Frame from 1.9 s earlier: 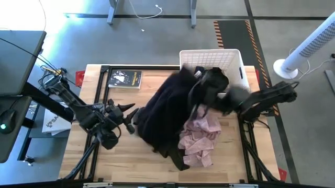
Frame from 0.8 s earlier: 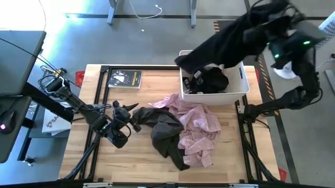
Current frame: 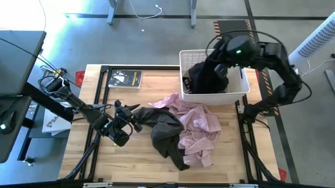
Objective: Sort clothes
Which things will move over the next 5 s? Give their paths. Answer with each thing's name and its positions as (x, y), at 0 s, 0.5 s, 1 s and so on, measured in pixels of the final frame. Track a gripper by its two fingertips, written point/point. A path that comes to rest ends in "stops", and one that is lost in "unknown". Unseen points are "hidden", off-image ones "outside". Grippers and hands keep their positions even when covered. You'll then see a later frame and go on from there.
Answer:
black garment: (210, 72) (207, 78) (206, 79) (207, 78) (208, 77) (206, 76) stops
robot's left gripper: (140, 104)/(143, 108) (140, 105)/(144, 108) (140, 104)/(144, 108) (141, 104)/(144, 108) (141, 104)/(144, 108) (141, 104)/(144, 108) (141, 104)/(144, 108) (141, 104)/(144, 108) (141, 104)/(144, 108) (146, 111)/(149, 115) (168, 121)/(169, 126)
robot's right gripper: (219, 58)/(219, 57) (212, 69)/(213, 68) (200, 76)/(200, 75) (200, 83)/(200, 82) (203, 67)/(204, 65) (210, 70)/(213, 67) (202, 81)/(204, 78) (201, 84)/(204, 81) (205, 66)/(209, 62) (194, 111)/(193, 104) (187, 125)/(186, 118)

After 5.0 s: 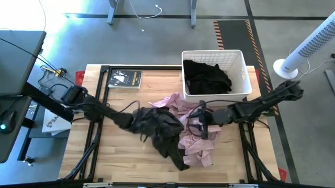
pink shirt: (195, 128) (187, 130) (173, 131) (173, 131) (174, 133) (176, 135) (181, 124) (202, 75) (221, 56) (217, 64) (211, 76)
dark gray garment: (165, 133) (155, 133) (147, 131) (148, 131) (149, 131) (151, 130) (154, 132) (158, 133) stops
robot's left gripper: (168, 121)/(169, 126) (138, 134)/(138, 135) (132, 126)/(132, 126) (147, 121)/(147, 121) (129, 109)/(130, 109) (124, 107)/(125, 108) (126, 101)/(129, 105) (141, 107)/(145, 111) (146, 108)/(150, 112) (148, 109)/(151, 113) (149, 109)/(152, 114)
robot's right gripper: (187, 125)/(186, 118) (186, 126)/(185, 120) (176, 134)/(175, 128) (171, 130)/(169, 117) (175, 136)/(174, 125) (177, 131)/(177, 130) (186, 116)/(186, 116) (244, 43)/(245, 42) (248, 28)/(249, 28) (227, 43)/(227, 43) (218, 71)/(218, 71)

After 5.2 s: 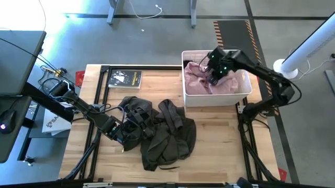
robot's left gripper: (149, 111)/(152, 115) (149, 111)/(153, 115) (149, 111)/(153, 115) (150, 111)/(153, 115) (150, 111)/(153, 115) (150, 112)/(153, 116) (150, 113)/(153, 117) (150, 113)/(153, 117) (150, 113)/(153, 117) (142, 113)/(145, 116) (132, 122)/(135, 124)
robot's right gripper: (214, 76)/(214, 76) (213, 83)/(214, 82) (219, 70)/(225, 65) (200, 77)/(204, 73) (204, 83)/(208, 79) (211, 71)/(215, 65) (204, 73)/(208, 69) (205, 82)/(206, 80) (208, 73)/(210, 71) (191, 108)/(191, 105) (181, 131)/(180, 126)

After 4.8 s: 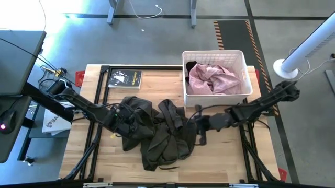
dark gray garment: (158, 133) (162, 135) (162, 135) (163, 135) (163, 134) (162, 130) (160, 126) (160, 129) stops
robot's left gripper: (130, 115)/(133, 118) (145, 131)/(147, 134) (137, 115)/(139, 116) (144, 117)/(145, 119) (137, 112)/(138, 114) (141, 115)/(142, 117) (141, 115)/(142, 116) (136, 117)/(137, 118) stops
robot's right gripper: (184, 128)/(183, 125) (174, 137)/(173, 127) (162, 139)/(161, 128) (162, 135)/(163, 131) (160, 128)/(160, 127) (179, 89)/(180, 88) (157, 100)/(157, 99) (145, 114)/(145, 111) (157, 122)/(157, 108) (158, 132)/(158, 120) (158, 131)/(159, 126)

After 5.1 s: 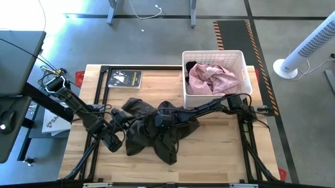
dark gray garment: (159, 130) (167, 122) (177, 96) (209, 73) (216, 70) (212, 73) (212, 74) (213, 75) (211, 77) stops
robot's right gripper: (158, 129)/(158, 127) (157, 124)/(157, 122) (181, 83)/(182, 80) (226, 47)/(228, 45) (212, 64)/(214, 63) (204, 82)/(205, 81) (203, 80)/(207, 74) (204, 64)/(209, 57) (210, 75)/(217, 72) (211, 75)/(218, 72) (206, 90)/(209, 82)

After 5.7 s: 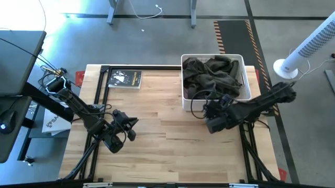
robot's left gripper: (137, 118)/(138, 119) (138, 119)/(139, 120) (138, 119)/(139, 120) (138, 119)/(139, 120) (138, 119)/(139, 120) (138, 119)/(139, 120) (138, 119)/(139, 120) (138, 119)/(139, 120) (138, 118)/(139, 119) (130, 99)/(131, 100) (125, 92)/(126, 94)
robot's right gripper: (209, 111)/(214, 103) (201, 112)/(206, 105) (188, 113)/(192, 104) (201, 79)/(207, 74) (196, 68)/(201, 62) (189, 73)/(194, 68) (196, 70)/(202, 65) (209, 84)/(216, 80) (210, 84)/(217, 80) (213, 95)/(216, 88) (218, 129)/(217, 127)

